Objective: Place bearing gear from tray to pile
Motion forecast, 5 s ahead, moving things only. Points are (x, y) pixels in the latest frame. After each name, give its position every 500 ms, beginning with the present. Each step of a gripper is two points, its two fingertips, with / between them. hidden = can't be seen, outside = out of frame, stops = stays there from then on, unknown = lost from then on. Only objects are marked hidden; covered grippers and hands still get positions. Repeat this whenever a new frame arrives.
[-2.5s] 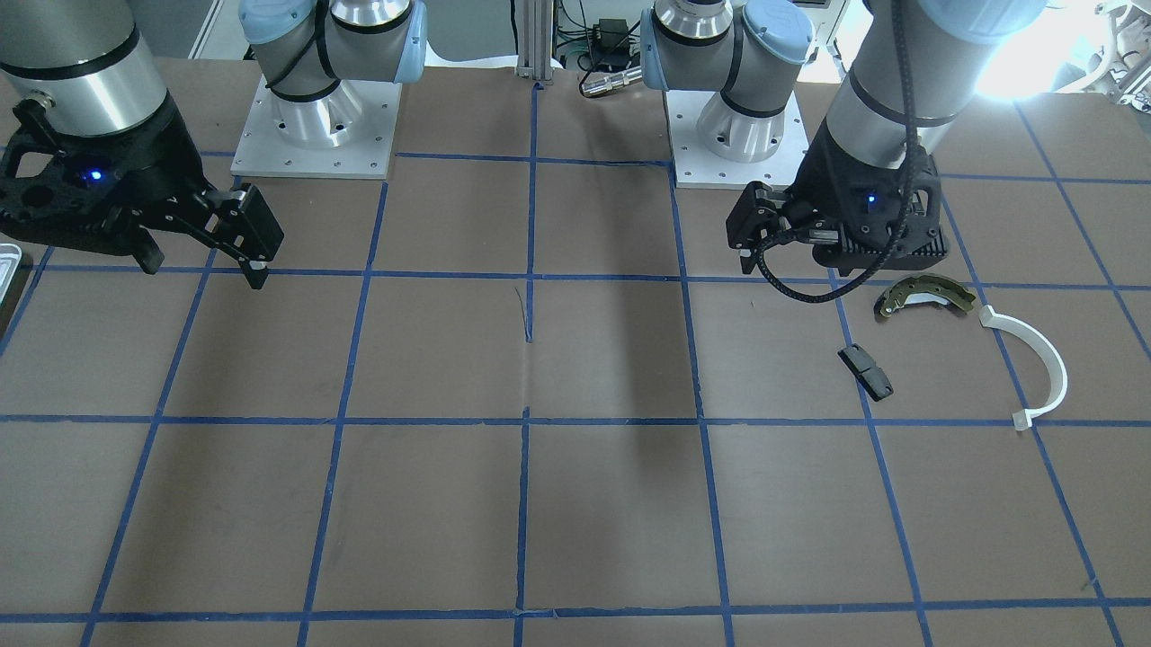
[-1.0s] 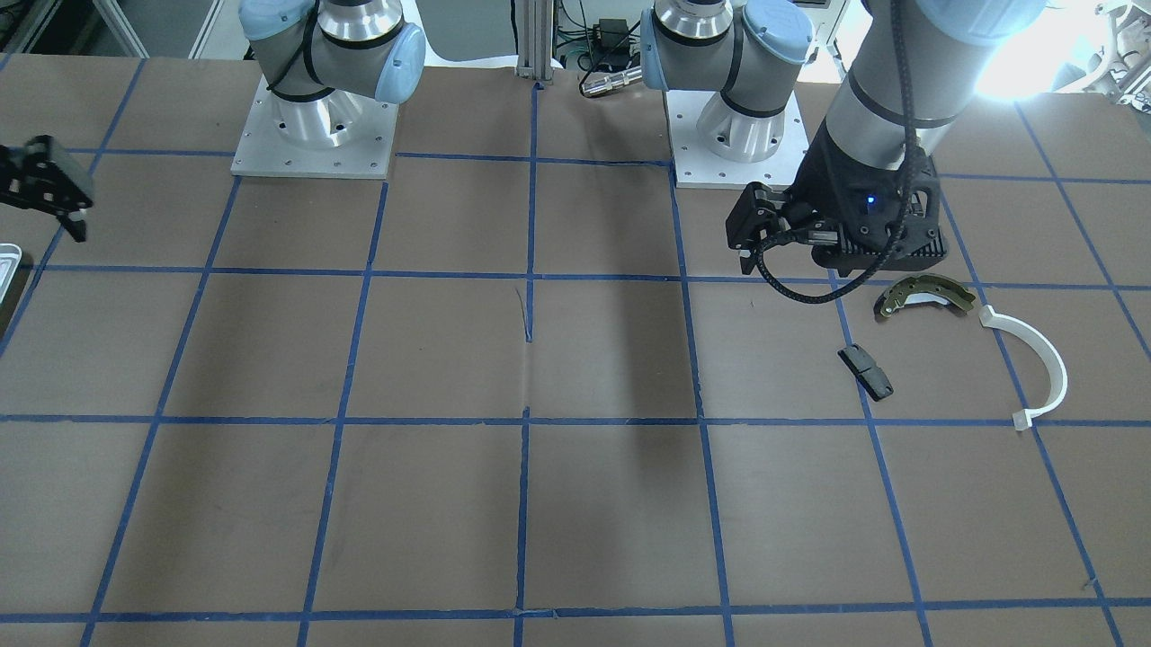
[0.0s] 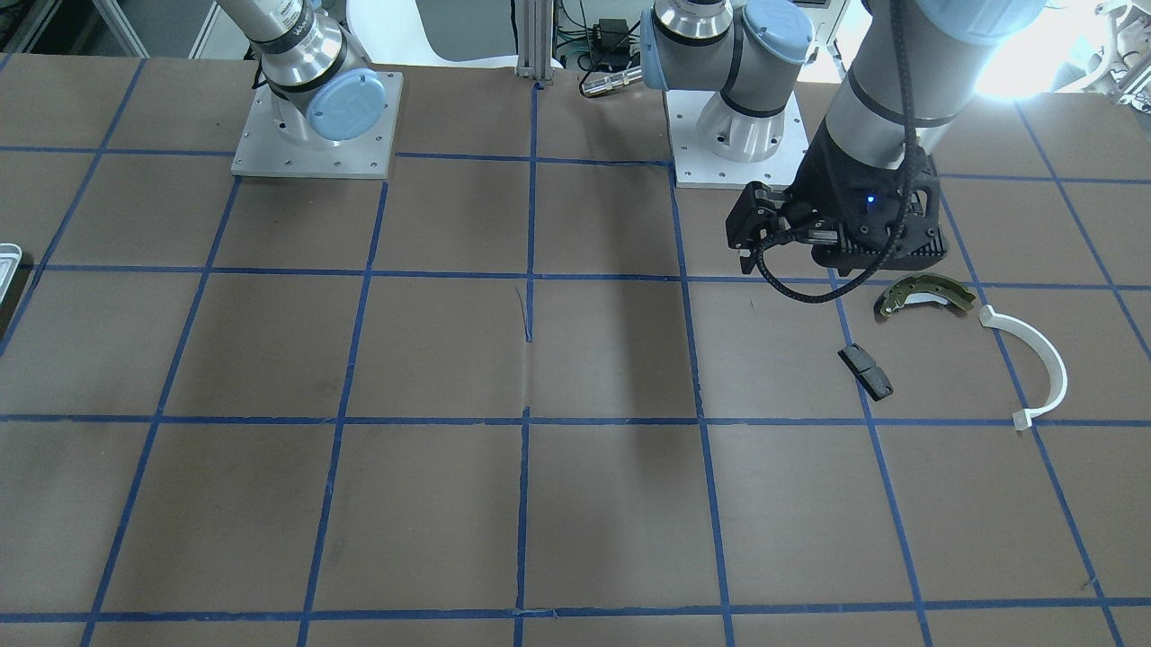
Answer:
robot's right gripper: outside outside outside outside outside outside outside outside outside (6, 224)/outside (251, 278)/(227, 281)

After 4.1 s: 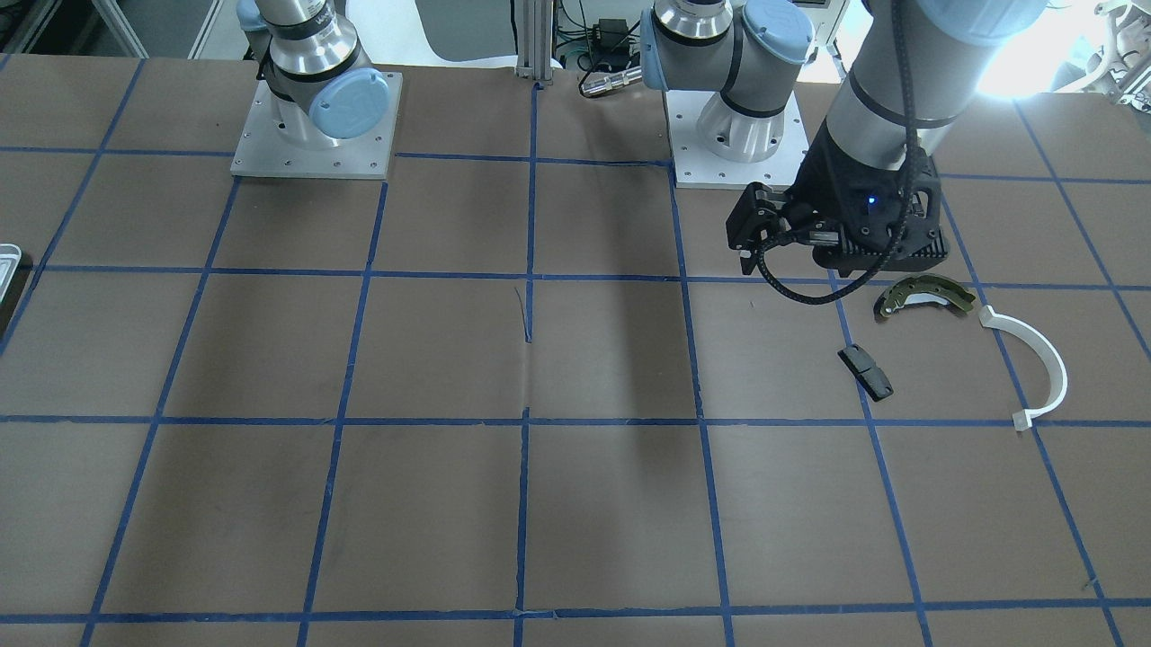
robot's left gripper: (835, 270)/(747, 268) (835, 270)/(747, 269) (834, 271)/(747, 269) (835, 271)/(747, 269) (834, 273)/(746, 271) (820, 285)/(735, 286) (767, 373)/(688, 375) (715, 452)/(646, 467) (686, 484)/(625, 510) (672, 490)/(618, 523) (662, 497)/(620, 520)
robot's right gripper: outside (59, 231)/(34, 237) (305, 299)/(281, 301) (491, 368)/(470, 368) (530, 377)/(469, 376) (375, 332)/(285, 338) (107, 258)/outside outside outside outside outside

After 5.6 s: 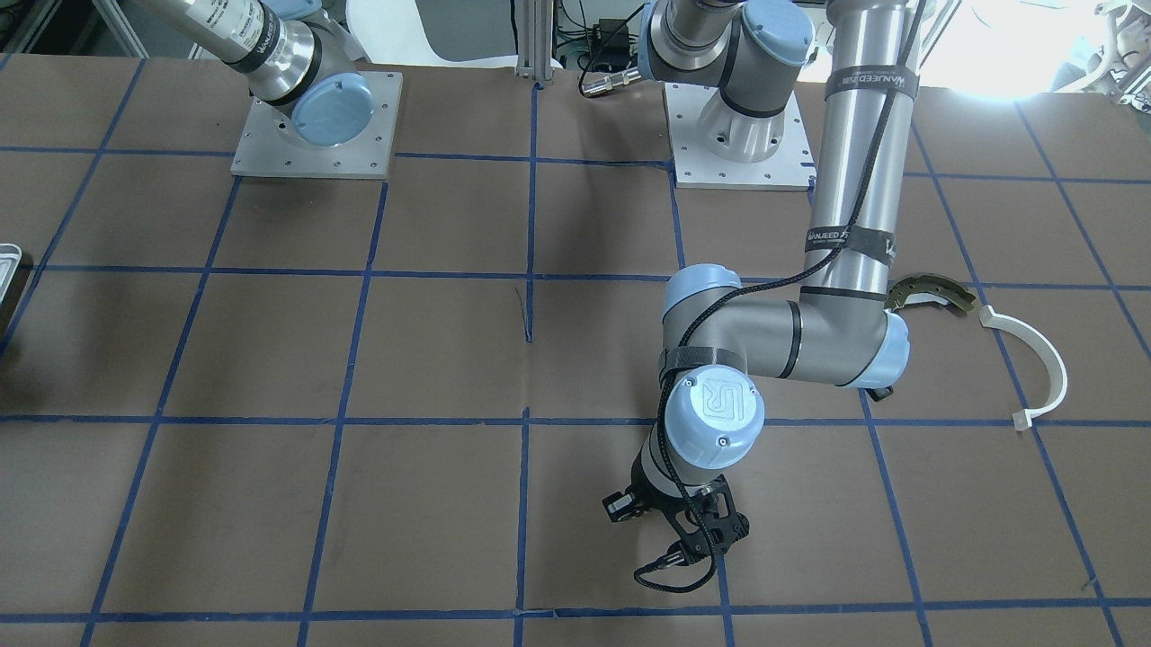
robot's left gripper: (650, 507)/(641, 512) (771, 494)/(761, 496) (934, 446)/(924, 445) (962, 400)/(953, 398) (986, 393)/(949, 389) (1000, 394)/(931, 387) (950, 369)/(879, 366) (906, 362)/(833, 359) (885, 365)/(811, 359) (845, 366)/(774, 356) (744, 369)/(672, 363)
robot's right gripper: outside outside outside outside (52, 252)/(29, 254) (177, 263)/(156, 263) (355, 307)/(335, 305) (501, 375)/(484, 375) (542, 396)/(526, 396) (547, 396)/(498, 397) (465, 346)/(385, 347)

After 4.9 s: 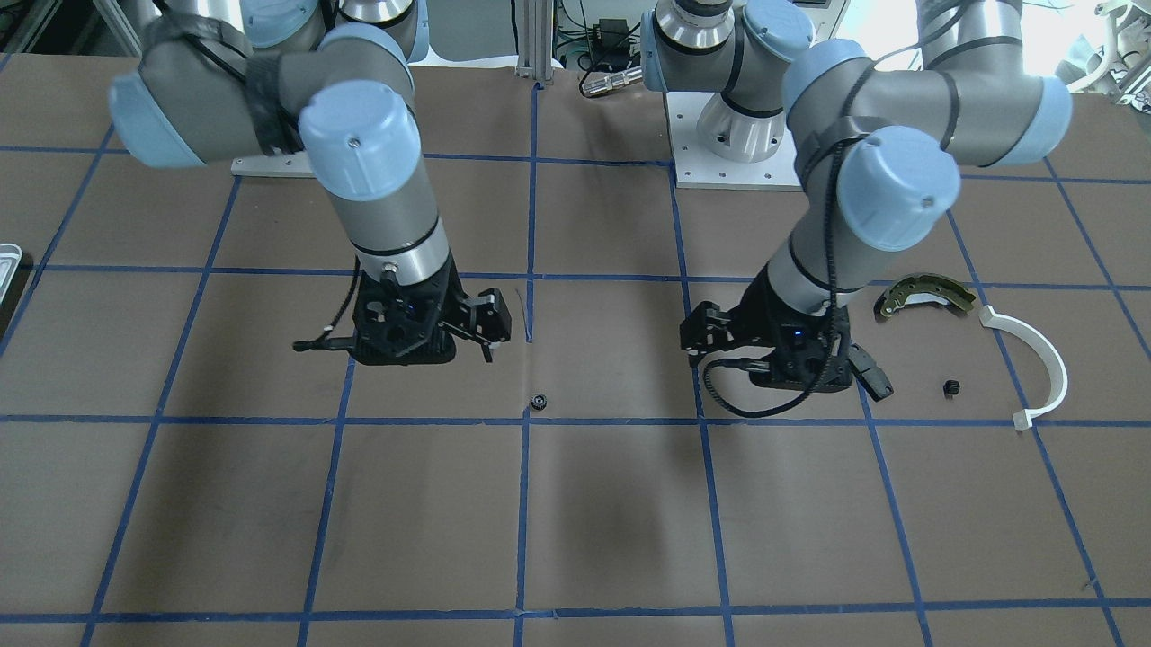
small black bearing gear: (538, 401) hidden hidden hidden hidden hidden hidden hidden hidden hidden (912, 397)
robot's left gripper: (764, 368)/(692, 362) (647, 375)/(577, 369) (593, 393)/(527, 389) (582, 408)/(520, 406) (571, 405)/(515, 405) (553, 408)/(533, 408) (566, 411)/(551, 411) (719, 418)/(703, 417) (917, 389)/(902, 387) (975, 373)/(975, 373) (972, 365)/(969, 365)
robot's right gripper: (482, 360)/(405, 361) (354, 238)/(260, 235) (305, 207)/(205, 199) (297, 230)/(194, 222) stops

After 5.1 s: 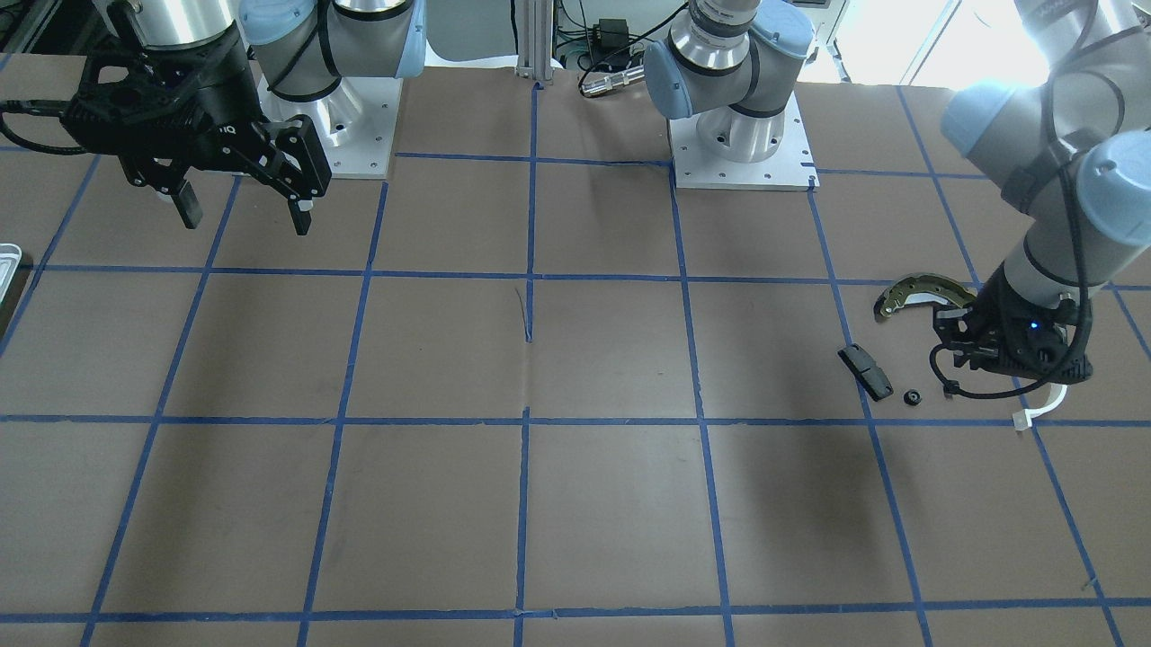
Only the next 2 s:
robot's left gripper: (967, 363)/(960, 362) (867, 330)/(814, 325) (794, 288)/(707, 280) (798, 230)/(711, 226) (829, 212)/(744, 212)

